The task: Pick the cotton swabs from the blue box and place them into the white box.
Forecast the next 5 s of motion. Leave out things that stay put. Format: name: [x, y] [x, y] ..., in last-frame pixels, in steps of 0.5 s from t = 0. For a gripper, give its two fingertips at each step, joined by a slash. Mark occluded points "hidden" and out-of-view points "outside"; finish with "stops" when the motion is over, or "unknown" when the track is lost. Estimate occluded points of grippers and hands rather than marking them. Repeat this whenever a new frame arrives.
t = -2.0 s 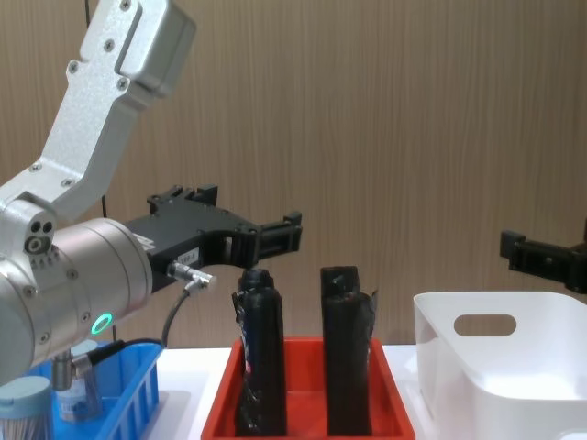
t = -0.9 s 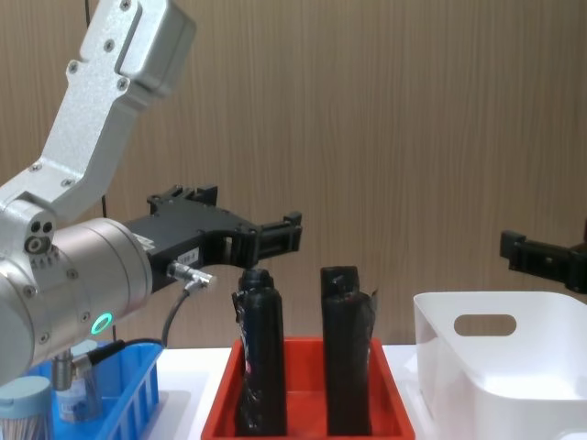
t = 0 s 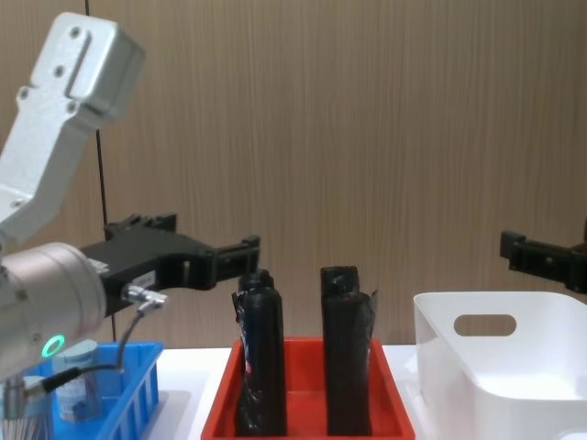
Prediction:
left gripper: [170, 227]/[253, 252] [102, 255]/[186, 271] [23, 297]/[113, 302] [0, 323]/[74, 324] [0, 334]/[77, 335] [0, 350]/[59, 353] [0, 359]/[47, 363] [0, 367]/[57, 373] [0, 377]/[65, 388] [7, 382]/[66, 392] [13, 387]/[66, 397]

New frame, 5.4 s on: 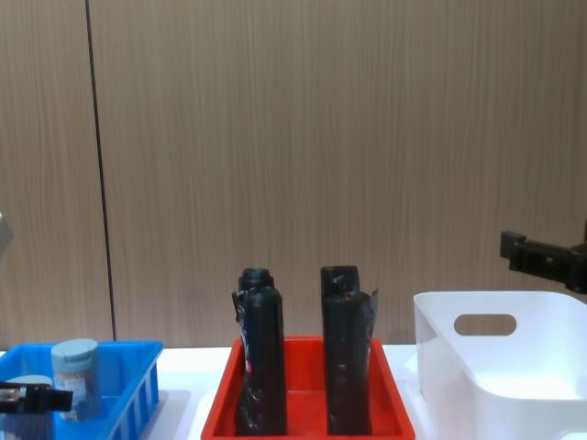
clear cotton swab jar with teal lid: [28, 420] [38, 411] [70, 382] [108, 349] [145, 316] [195, 309] [245, 305] [289, 293] [319, 283] [333, 277] [337, 274]
left gripper: [18, 390]/[67, 401] [31, 383]/[72, 393] [65, 356]/[103, 364] [104, 324]/[141, 329] [143, 292]/[178, 295] [196, 284]/[226, 285] [248, 278]/[271, 279] [295, 268]/[310, 268] [326, 257]/[338, 255] [339, 251]/[349, 249] [342, 250]/[353, 248]
right gripper: [506, 245]/[585, 231] [506, 245]/[585, 231] [506, 245]/[585, 231] [506, 245]/[585, 231] [506, 245]/[585, 231] [506, 245]/[585, 231] [506, 245]/[585, 231] [506, 245]/[585, 231] [506, 245]/[585, 231] [500, 246]/[581, 230] [481, 251]/[555, 231]

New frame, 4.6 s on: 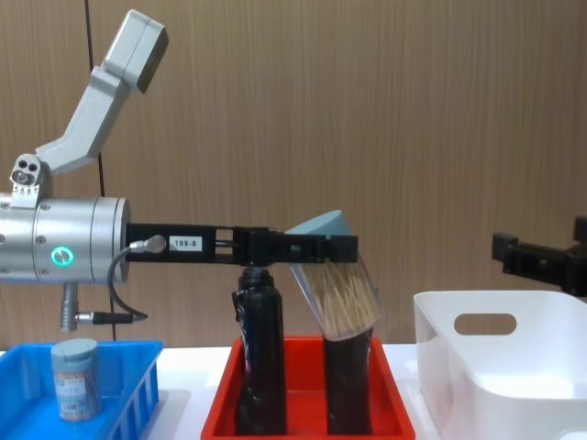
right gripper: [498, 247]/[580, 229] [477, 252]/[548, 231] [447, 250]/[503, 226] [398, 247]/[444, 224] [365, 266]/[409, 242] [359, 300]/[403, 274] [352, 313]/[397, 286] [336, 314]/[383, 288] [325, 301]/[369, 279] [315, 293]/[357, 274] [307, 298]/[348, 280]

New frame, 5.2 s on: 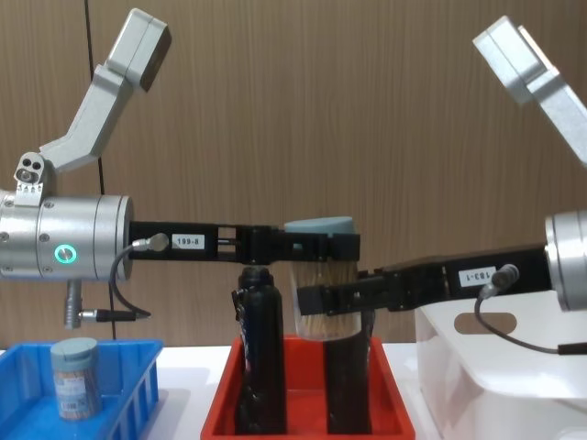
clear cotton swab jar with teal lid: [324, 279] [323, 279] [321, 280] [320, 280] [345, 279] [402, 274] [460, 268] [506, 264] hidden hidden hidden
left gripper: [343, 248]/[353, 247] [343, 248]/[353, 247] [340, 248]/[354, 247] [328, 244]/[356, 247] [327, 243]/[356, 247] [327, 243]/[356, 247] [327, 243]/[356, 247] [327, 243]/[356, 247] [327, 243]/[356, 247] [327, 244]/[356, 250] [326, 250]/[358, 259]
right gripper: [304, 301]/[344, 282] [301, 299]/[327, 287] [299, 297]/[311, 291] [300, 299]/[312, 293] [324, 299]/[338, 292] [382, 293]/[402, 286] [440, 288]/[466, 281] [489, 288]/[521, 279] [502, 314]/[543, 297] [507, 329]/[554, 307] [498, 326]/[548, 303]

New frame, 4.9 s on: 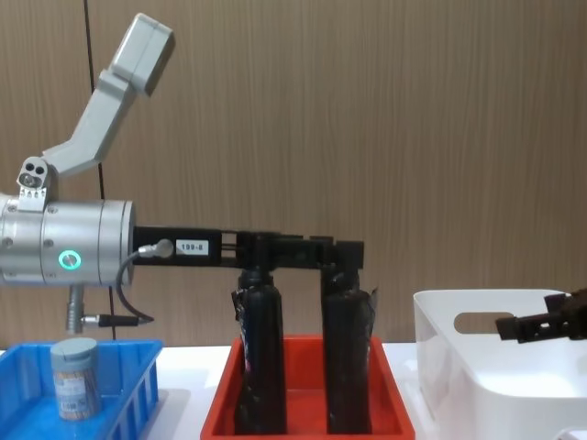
left gripper: [327, 247]/[358, 255] [319, 260]/[360, 278] [304, 258]/[357, 281] [288, 255]/[353, 285] [270, 247]/[342, 280] [248, 230]/[321, 262] [225, 211]/[305, 241] [211, 200]/[294, 229] stops
right gripper: [502, 328]/[549, 306] [482, 316]/[541, 291] [492, 289]/[559, 268] [501, 261]/[576, 245] [506, 245]/[585, 231] [506, 245]/[585, 231] [506, 245]/[585, 231] [506, 245]/[585, 231] [501, 247]/[581, 234] [475, 261]/[551, 248] [449, 274]/[521, 261]

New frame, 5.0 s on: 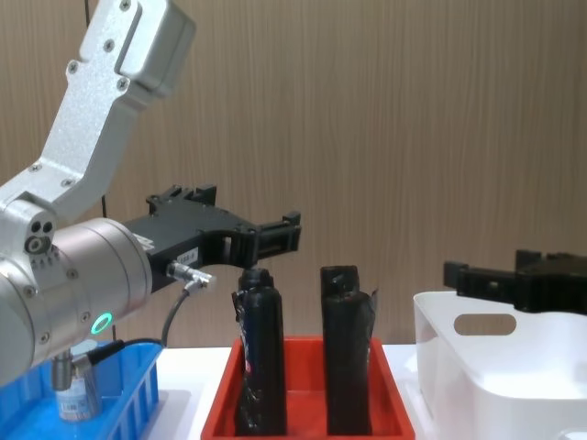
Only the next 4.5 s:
right gripper: [449, 274]/[521, 261] [419, 298]/[486, 284] [391, 323]/[451, 304] [370, 336]/[426, 313] [361, 343]/[415, 316] [358, 344]/[411, 316] [351, 340]/[401, 314] [340, 337]/[388, 313] [330, 336]/[376, 313] [327, 333]/[357, 315]

